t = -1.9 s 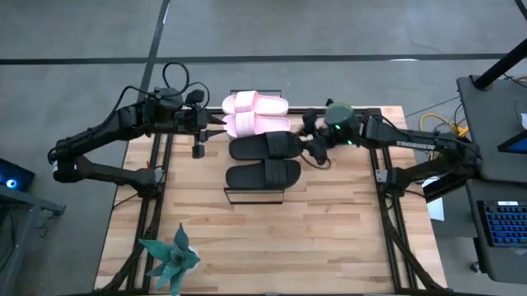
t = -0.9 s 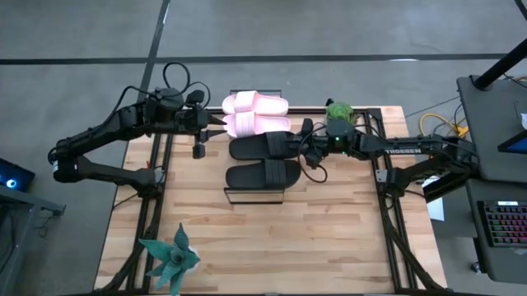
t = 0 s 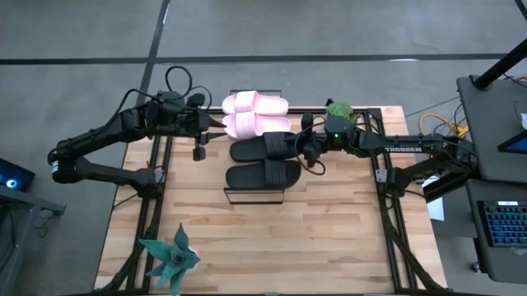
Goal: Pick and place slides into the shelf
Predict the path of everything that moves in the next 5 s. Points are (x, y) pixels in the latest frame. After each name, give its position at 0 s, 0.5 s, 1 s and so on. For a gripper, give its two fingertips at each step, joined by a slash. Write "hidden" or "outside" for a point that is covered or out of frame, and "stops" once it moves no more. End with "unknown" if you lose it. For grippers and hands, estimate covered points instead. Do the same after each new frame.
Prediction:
robot's left gripper: (226, 127)/(226, 132) (226, 127)/(226, 132) (226, 127)/(226, 132) (226, 128)/(226, 133) (226, 128)/(226, 134) (226, 128)/(226, 134) (229, 127)/(229, 132) (214, 144)/(214, 144) (208, 156)/(208, 156) (206, 165)/(206, 165) (206, 165)/(206, 165)
robot's right gripper: (283, 141)/(283, 141) (283, 141)/(283, 137) (291, 135)/(290, 124) (291, 144)/(291, 137) (293, 150)/(293, 148) (290, 146)/(290, 144) (294, 127)/(294, 124) (306, 135)/(306, 134) (304, 138)/(304, 136) (305, 143)/(305, 142) (324, 156)/(324, 155)

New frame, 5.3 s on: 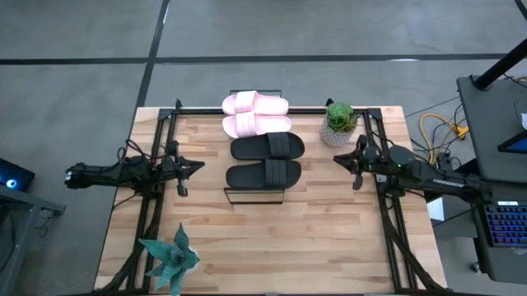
robot's left gripper: (206, 165)/(206, 165) (206, 168)/(206, 168) (206, 174)/(206, 174) stops

